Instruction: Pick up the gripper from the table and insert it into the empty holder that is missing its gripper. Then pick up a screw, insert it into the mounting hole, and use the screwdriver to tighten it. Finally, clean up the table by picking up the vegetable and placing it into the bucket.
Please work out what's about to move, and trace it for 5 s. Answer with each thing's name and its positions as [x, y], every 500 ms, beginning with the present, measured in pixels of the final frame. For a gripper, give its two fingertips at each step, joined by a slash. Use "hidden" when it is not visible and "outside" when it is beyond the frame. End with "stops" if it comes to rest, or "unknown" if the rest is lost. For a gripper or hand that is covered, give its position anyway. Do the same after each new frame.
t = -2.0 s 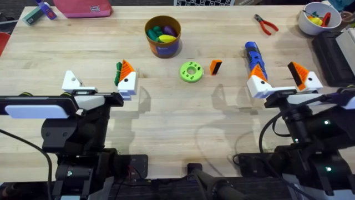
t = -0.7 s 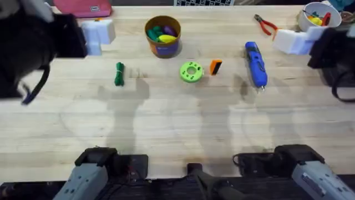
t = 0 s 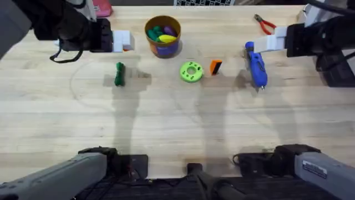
left gripper: [70, 46]/[126, 51] [82, 64]/[130, 66] [91, 68]/[134, 74] [102, 68]/[130, 74] [107, 65]/[124, 71] [88, 53]/[115, 59] [74, 46]/[120, 52] [67, 41]/[124, 44] [68, 34]/[125, 35] [69, 28]/[125, 26] [88, 39]/[144, 51]

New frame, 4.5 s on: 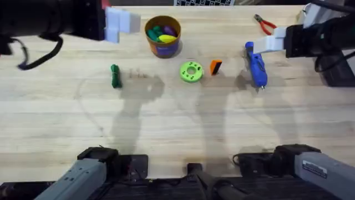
left gripper: [69, 28]/[125, 26] [88, 39]/[144, 51] [108, 50]/[163, 76] [123, 61]/[173, 93] [135, 71]/[177, 106] [145, 78]/[181, 117] stops
right gripper: [260, 51]/[303, 50] [260, 51]/[303, 50] [260, 51]/[303, 50] [260, 51]/[303, 50] [260, 51]/[303, 50] [260, 51]/[303, 50] [260, 51]/[303, 50] [260, 51]/[303, 50] [247, 58]/[287, 56] [235, 65]/[272, 61] [211, 57]/[242, 55]

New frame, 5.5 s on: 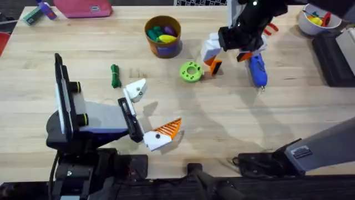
orange gripper finger with black pad: [215, 67] [215, 67] [215, 67] [215, 67] [216, 66] [233, 27] [208, 15] [192, 51] [176, 78] [165, 92] [158, 94]
right gripper: [209, 65]/[238, 61] [206, 67]/[233, 62] [209, 67]/[227, 63] [214, 66]/[221, 66] [214, 66]/[221, 65] [232, 26]/[236, 30] [211, 17]/[214, 23] [194, 54]/[198, 59] [181, 77]/[184, 81] [170, 90]/[173, 93] [164, 91]/[167, 95]

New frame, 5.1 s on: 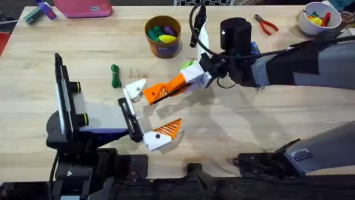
orange gripper finger with black pad: [157, 93] [156, 93] [155, 92] [151, 90] [145, 89] [144, 88] [143, 88] [143, 88] [142, 87] [143, 88] [146, 89]
left gripper: [145, 78]/[181, 118] [145, 78]/[181, 118] [145, 78]/[181, 118] [145, 78]/[181, 118] [144, 78]/[181, 117] [143, 77]/[180, 115] [143, 77]/[180, 115] [143, 77]/[180, 114] [142, 77]/[180, 113] [146, 79]/[180, 114] [159, 84]/[181, 116]
right gripper: [163, 91]/[166, 94] [161, 89]/[165, 94] [160, 88]/[163, 93] [155, 87]/[158, 92] [148, 86]/[152, 91] [146, 85]/[150, 90] [145, 85]/[150, 90] [145, 85]/[149, 90] [144, 84]/[149, 90] [144, 82]/[150, 89] [142, 77]/[152, 86]

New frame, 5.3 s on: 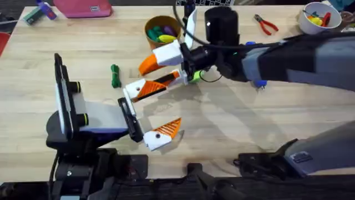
right gripper: [141, 74]/[153, 84] [184, 73]/[206, 81] [204, 62]/[228, 50] [197, 70]/[217, 54] [195, 72]/[206, 63] [197, 72]/[203, 67] [197, 71]/[202, 68] [198, 68]/[201, 66] [186, 69]/[189, 66] [173, 69]/[176, 67] [161, 73]/[164, 71]

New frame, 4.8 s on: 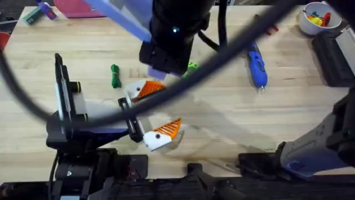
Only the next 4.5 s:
right gripper: [165, 70]/[169, 68] [154, 77]/[158, 75] [145, 84]/[148, 82] [142, 89]/[144, 87] [142, 88]/[145, 86] [141, 89]/[144, 86] [140, 89]/[142, 87] [138, 90]/[141, 88] [136, 91]/[146, 80] [166, 65]/[188, 49]

